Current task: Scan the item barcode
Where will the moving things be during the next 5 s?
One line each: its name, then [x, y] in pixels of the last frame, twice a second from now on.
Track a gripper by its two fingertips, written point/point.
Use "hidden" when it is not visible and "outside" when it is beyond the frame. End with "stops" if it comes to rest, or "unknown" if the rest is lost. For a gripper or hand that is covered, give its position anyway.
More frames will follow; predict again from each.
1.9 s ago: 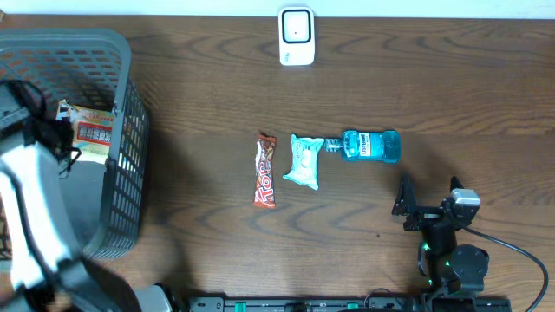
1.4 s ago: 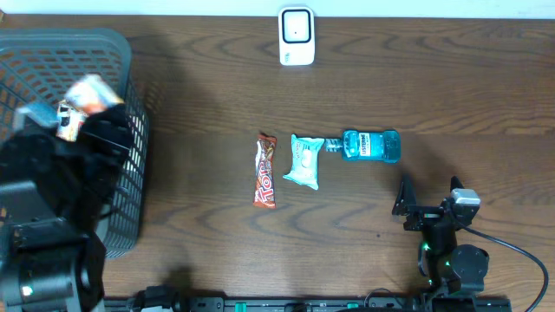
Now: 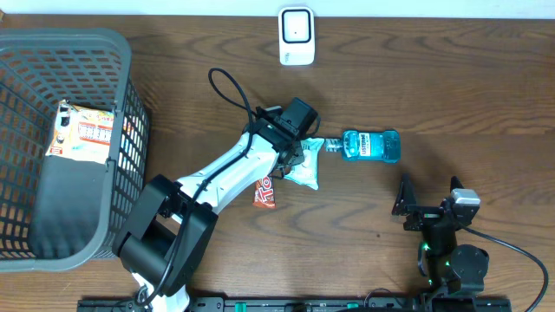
yellow snack bag: [88, 134] [88, 134] [88, 134] [88, 134] [88, 134] [88, 134] [83, 132] [62, 118] [170, 127] [283, 150] [314, 161]
robot's left gripper: [272, 158]/[288, 154] [258, 169]/[296, 160] [246, 122]/[293, 119] [102, 78]/[157, 51] [27, 145]/[44, 96] [92, 163]/[102, 125] [106, 144]/[107, 142] [50, 132]/[51, 128] [184, 127]/[186, 126] [298, 145]/[301, 145] [302, 162]/[305, 162]

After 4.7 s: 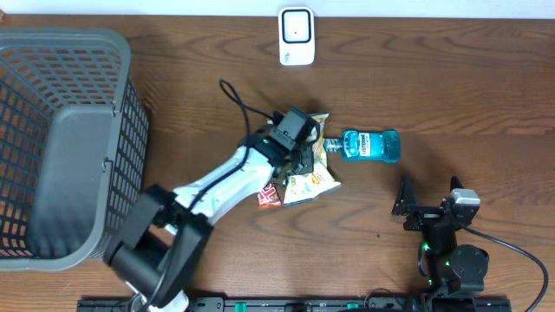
small orange box: hidden hidden [278, 150] [255, 148] [235, 147] stops
red candy bar: [263, 172] [263, 172] [263, 172] [252, 176] [243, 179] stops
light teal wipes packet: hidden hidden [304, 161] [282, 158] [263, 154] [262, 150] stops
yellow snack bag: [306, 159] [319, 163] [330, 166] [300, 159] [283, 149] [300, 139] [298, 142] stops
robot's left gripper: [300, 161]/[302, 161] [317, 166]/[319, 166] [323, 169]/[326, 169] [311, 168]/[314, 168] [282, 150]/[284, 150] [287, 144]/[314, 140] [297, 139]/[299, 139] [299, 155]/[301, 155] [280, 85]/[286, 85] [165, 36]/[184, 36] [134, 73]/[166, 76]

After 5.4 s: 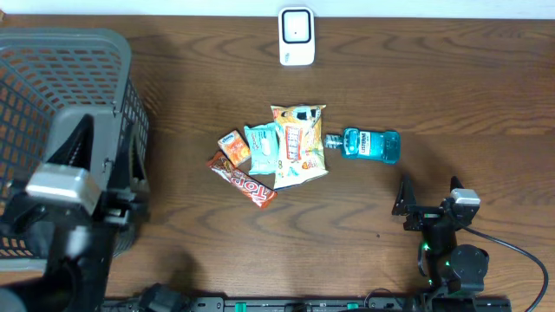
robot's left gripper: [97, 117]/[134, 123] [78, 178]/[117, 185] [52, 283]/[101, 299] [49, 287]/outside outside [23, 224]/[107, 222] [117, 177]/[175, 181] [151, 174]/[200, 182] [163, 183]/[208, 189] [167, 186]/[211, 192] [167, 186]/[211, 191]
robot's right gripper: [405, 175]/[449, 177] [405, 175]/[449, 177] [405, 175]/[449, 177] [385, 180]/[416, 177] [372, 190]/[396, 183] [366, 196]/[379, 191] [357, 204]/[367, 198] [338, 197]/[352, 199] [326, 192]/[343, 204] [320, 191]/[339, 203] [320, 173]/[353, 177]

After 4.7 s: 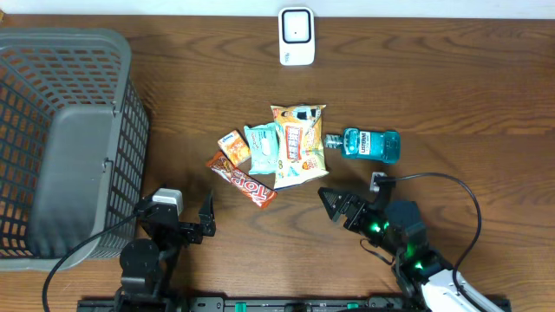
blue mouthwash bottle: [364, 145] [364, 145] [364, 145] [365, 147] [366, 155] [369, 161] [370, 161] [373, 162] [363, 158] [344, 152] [328, 140]
robot's right gripper: [320, 190]/[340, 200] [330, 152]/[372, 144] [328, 153]/[357, 127] [323, 154]/[342, 129] [330, 146]/[338, 135] [331, 142]/[339, 132] [324, 154]/[350, 126] [333, 154]/[351, 136] [341, 148]/[346, 143] [323, 126]/[328, 122] [315, 111]/[320, 105]

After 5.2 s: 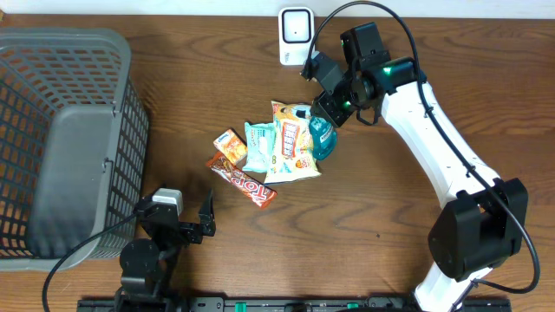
blue mouthwash bottle: [323, 133] [320, 139] [321, 138] [323, 134] [315, 123] [317, 109] [319, 110] [319, 111] [319, 111] hidden hidden
robot's right gripper: [314, 110]/[319, 104] [313, 125]/[317, 119] [304, 105]/[308, 98] [303, 111]/[306, 105] [298, 95]/[301, 88] [313, 91]/[317, 84] [312, 94]/[319, 81] [319, 81]/[337, 61] [324, 78]/[361, 87] [295, 86]/[336, 96] [301, 86]/[334, 97]

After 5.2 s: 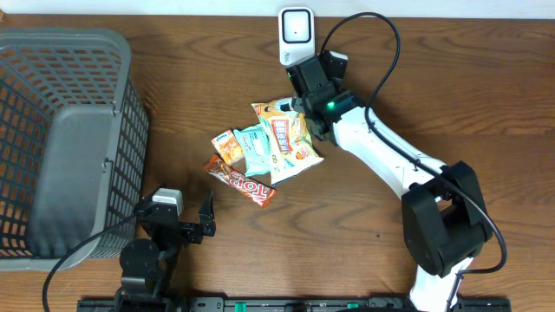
robot's right gripper: [306, 88]/[335, 96] [303, 92]/[340, 100] [302, 92]/[338, 100] [301, 82]/[344, 90] [298, 95]/[340, 99] [306, 101]/[324, 101] [303, 100]/[332, 99] [300, 89]/[327, 88] [306, 83]/[327, 83] [315, 83]/[326, 83] [317, 107]/[328, 106]

